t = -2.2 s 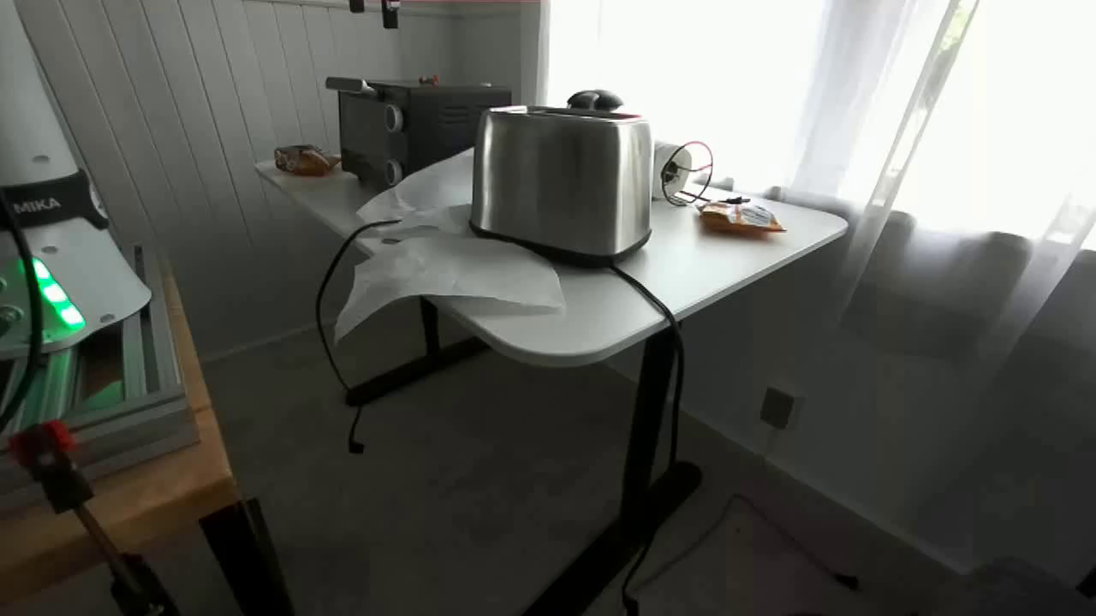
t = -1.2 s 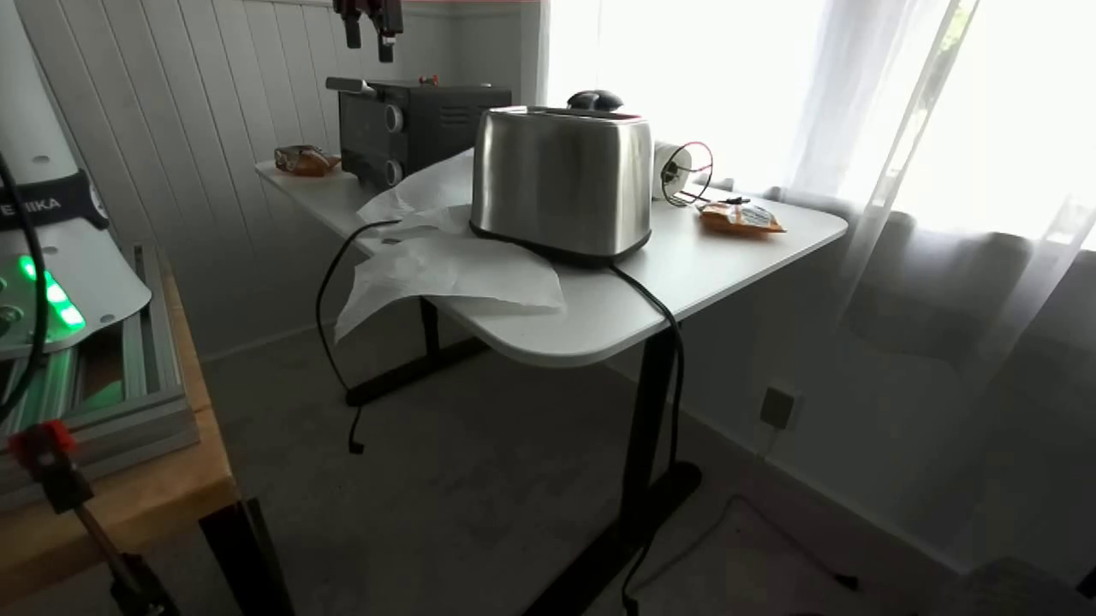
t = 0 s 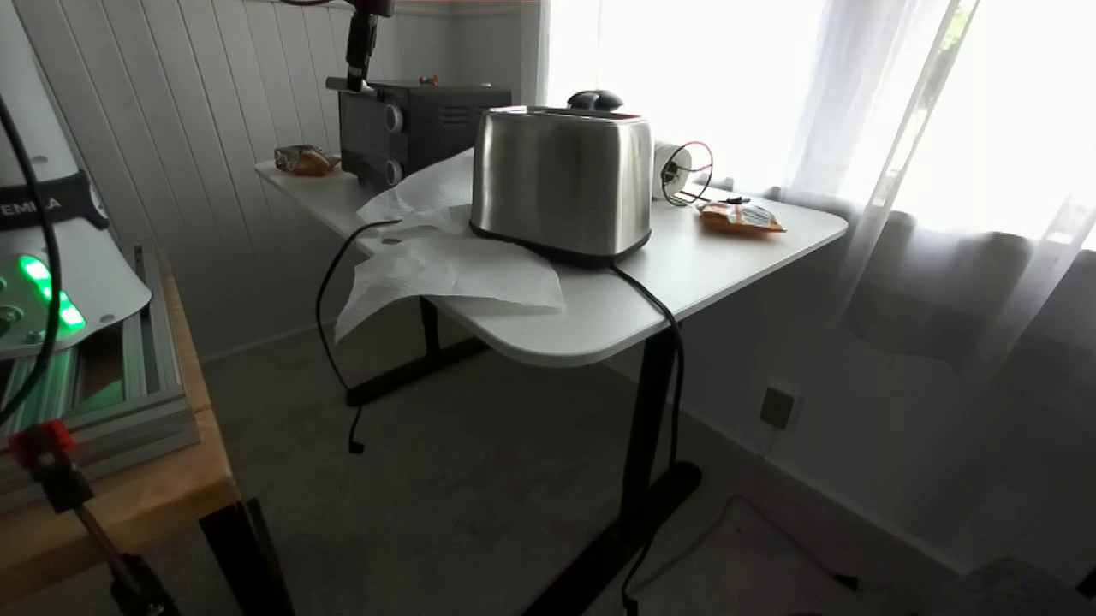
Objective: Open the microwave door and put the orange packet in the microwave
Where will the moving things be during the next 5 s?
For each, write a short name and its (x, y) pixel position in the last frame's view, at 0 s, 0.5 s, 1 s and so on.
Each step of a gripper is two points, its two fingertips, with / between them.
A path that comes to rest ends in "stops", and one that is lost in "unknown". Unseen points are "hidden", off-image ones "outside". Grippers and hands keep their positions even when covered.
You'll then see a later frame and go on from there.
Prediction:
glass oven door: (358, 133) (358, 133) (355, 133) (347, 134) (341, 138) (330, 150) (321, 164) (319, 171) stops
gripper: (355, 91)/(360, 80) (358, 95)/(369, 85) (348, 97)/(360, 88) (330, 95)/(338, 91) (312, 105)/(317, 102) (294, 118)/(294, 114) (291, 121)/(280, 112) (311, 119)/(292, 102) (316, 113)/(296, 89) (319, 115)/(299, 90) (293, 106)/(280, 84)

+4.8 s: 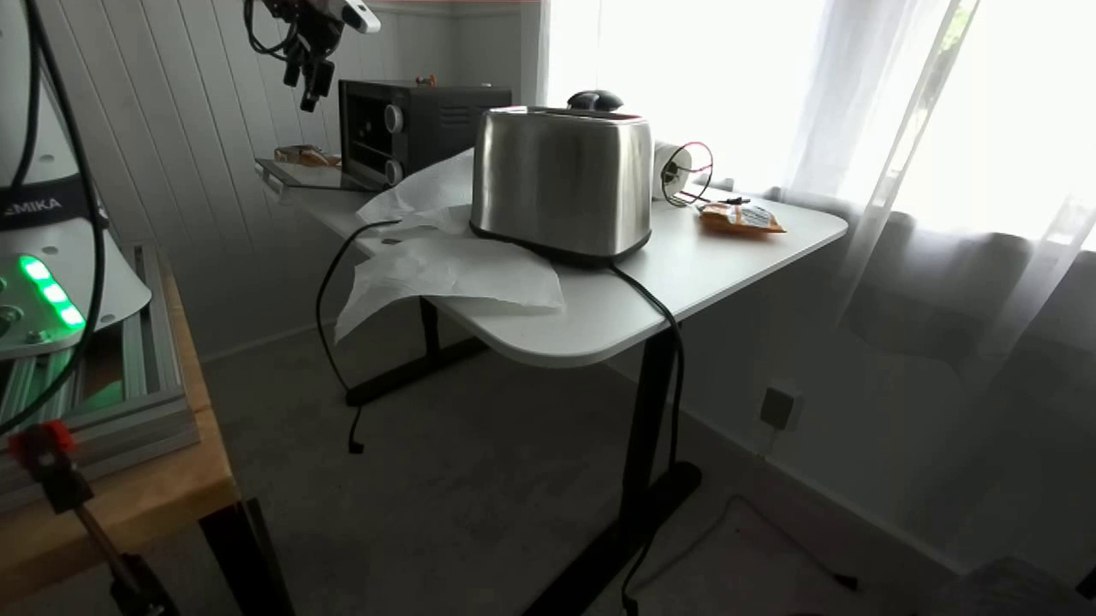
gripper: (306, 110)/(291, 87) (290, 114)/(280, 93) (295, 134)/(290, 110) (301, 136)/(295, 112) (305, 139)/(295, 116) (305, 140)/(291, 118) (309, 145)/(287, 127) (316, 146)/(288, 130) (320, 156)/(293, 141) (314, 157)/(302, 150) (311, 151)/(310, 150)

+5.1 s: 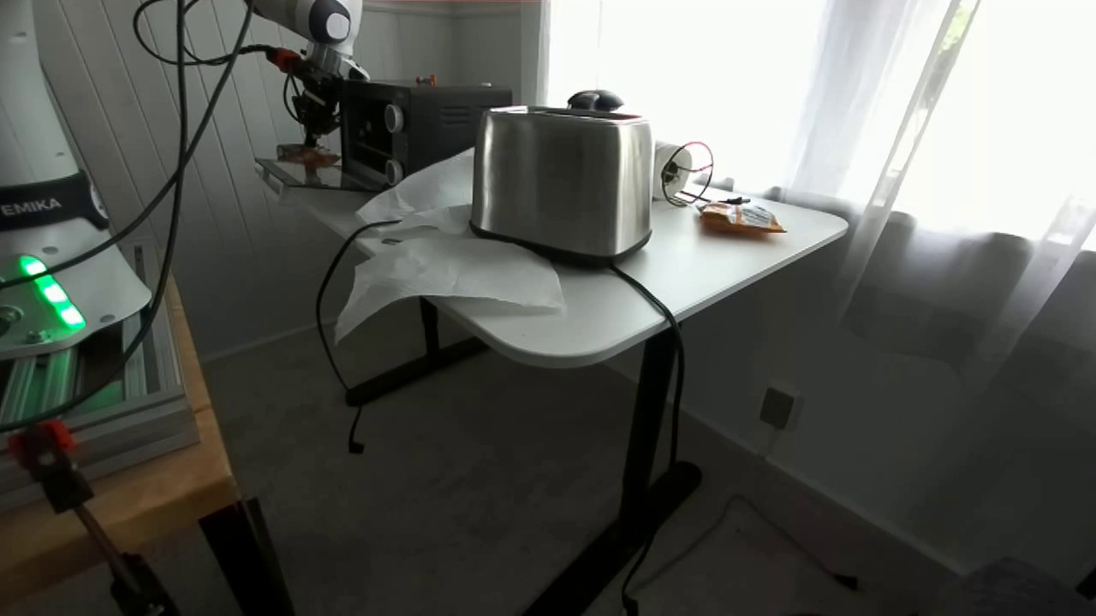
orange packet: (307, 157) (288, 139) (259, 128) (236, 126) (248, 137) (259, 142) (269, 143) (296, 142) (329, 143) (335, 134) (348, 137)
gripper: (311, 147)/(311, 147) (295, 130)/(295, 130) (265, 117)/(265, 117) (243, 114)/(243, 114) (256, 127)/(256, 127) (257, 127)/(257, 127) (271, 127)/(271, 127) (293, 127)/(293, 127) (332, 130)/(332, 130) (338, 122)/(338, 122) (347, 124)/(347, 124)

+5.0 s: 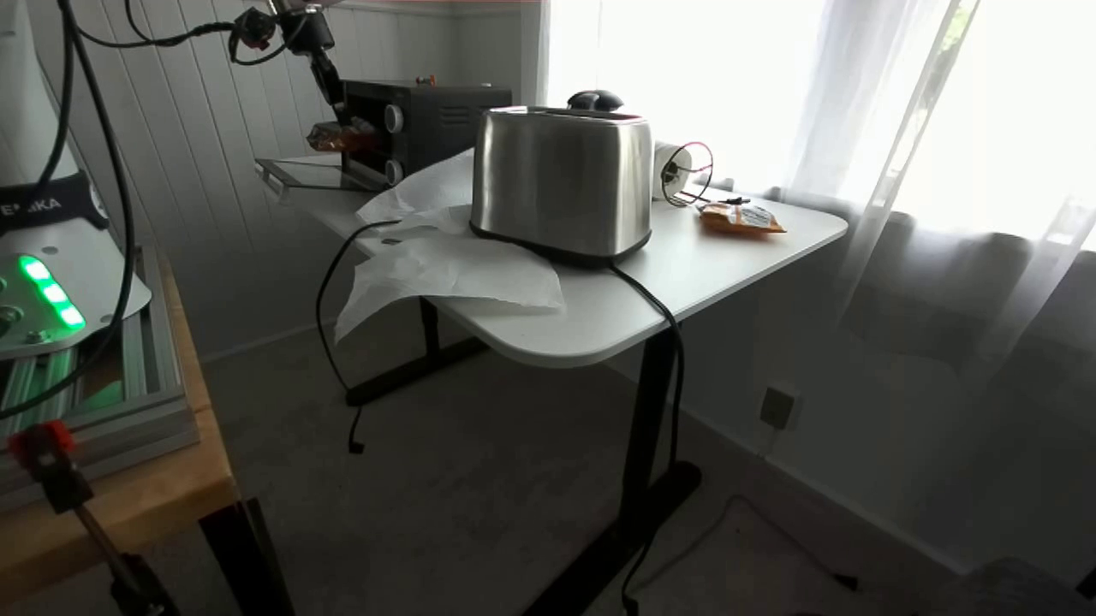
orange packet: (348, 137) (357, 137) (365, 137) (378, 137) stops
gripper: (347, 124)/(347, 124) (355, 124)/(355, 124) (364, 123)/(364, 123) (378, 119)/(378, 119) (377, 121)/(375, 121) (370, 114)/(368, 116) (362, 125)/(361, 126) (354, 135)/(354, 135) (359, 139)/(359, 139) (368, 145)/(368, 145) (383, 142)/(383, 142)

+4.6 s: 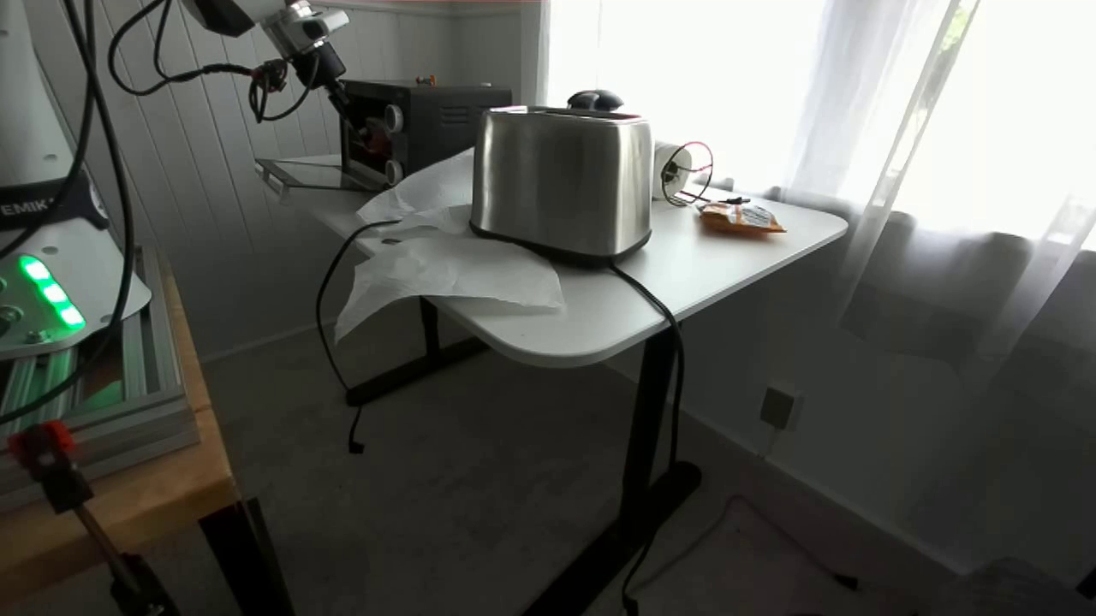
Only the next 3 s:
gripper: (372, 146)/(372, 146) (384, 142)/(384, 142) (373, 148)/(372, 148) (361, 148)/(353, 147) (354, 130)/(337, 128) (344, 98)/(327, 95) (324, 61)/(306, 58)

